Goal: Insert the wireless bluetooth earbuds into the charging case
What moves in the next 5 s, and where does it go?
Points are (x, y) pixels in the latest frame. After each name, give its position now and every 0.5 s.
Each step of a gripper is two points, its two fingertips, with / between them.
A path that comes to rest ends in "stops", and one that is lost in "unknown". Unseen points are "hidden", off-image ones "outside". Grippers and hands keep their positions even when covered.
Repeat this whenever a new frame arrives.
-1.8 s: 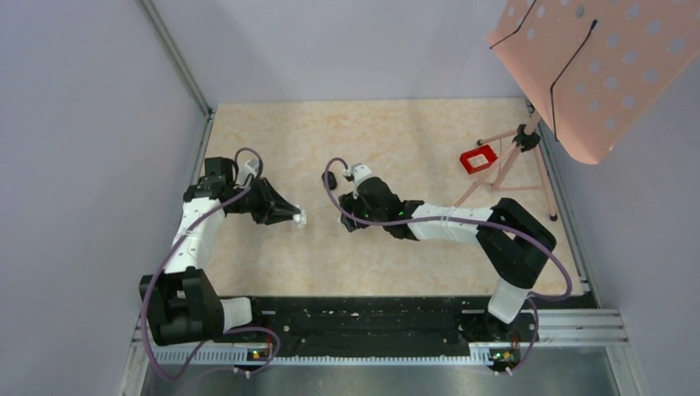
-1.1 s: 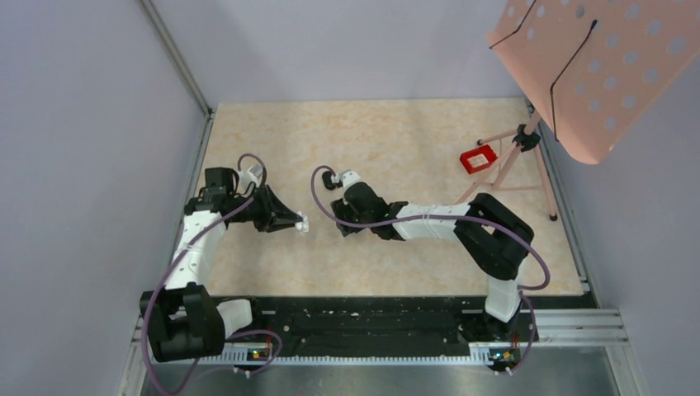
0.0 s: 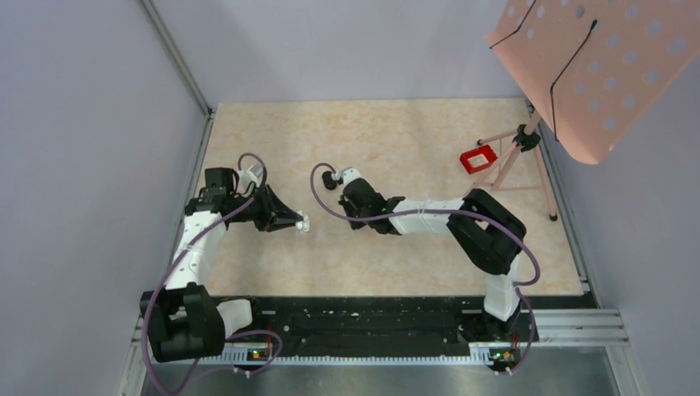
white charging case: (303, 223) (303, 223) (303, 223) (303, 223) (303, 223) (307, 219) (325, 204) (338, 196) (347, 192) stops
robot's left gripper: (299, 221)/(301, 218) (299, 221)/(301, 218) (299, 221)/(301, 219) (299, 221)/(301, 219) (299, 221)/(301, 219) (301, 221)/(302, 218) (325, 204)/(327, 203) (339, 193)/(340, 192) (342, 191)/(343, 190) (346, 194)/(347, 192) (347, 194)/(348, 191)
robot's right gripper: (350, 217)/(350, 217) (360, 221)/(373, 213) (378, 208)/(387, 204) (376, 211)/(384, 206) (377, 208)/(382, 205) (378, 207)/(380, 206) (373, 185)/(375, 186) (373, 183)/(373, 184) (361, 185)/(362, 186) (357, 189)/(357, 190) (354, 190)/(355, 191)

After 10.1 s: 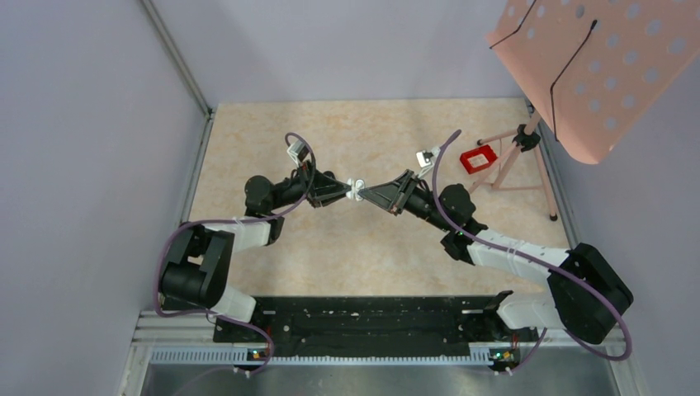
white charging case: (355, 189) (355, 190) (355, 190) (355, 190) (355, 190) (355, 186) (356, 188) (358, 192) (370, 212) (374, 218) (367, 225)
white earbud: (359, 194) (359, 194) (359, 194) (359, 194) (359, 195) (359, 192) (359, 194) (361, 197) (372, 217) (380, 219) hidden
robot's left gripper: (352, 189)/(351, 187) (352, 189)/(351, 187) (352, 190)/(351, 188) (352, 190)/(351, 187) (352, 189)/(351, 187) (351, 186)/(350, 184) (351, 187)/(350, 185) (352, 191)/(352, 189) (367, 211)/(368, 208) (372, 215)/(373, 213) (361, 226)/(365, 223)
robot's right gripper: (359, 191)/(360, 191) (358, 190)/(359, 191) (358, 190)/(361, 191) (358, 189)/(363, 190) (363, 189)/(372, 192) (381, 186)/(384, 188) (357, 195)/(358, 196) (362, 204)/(367, 207) (404, 207)/(415, 209) (419, 206)/(432, 209) (418, 208)/(431, 211)

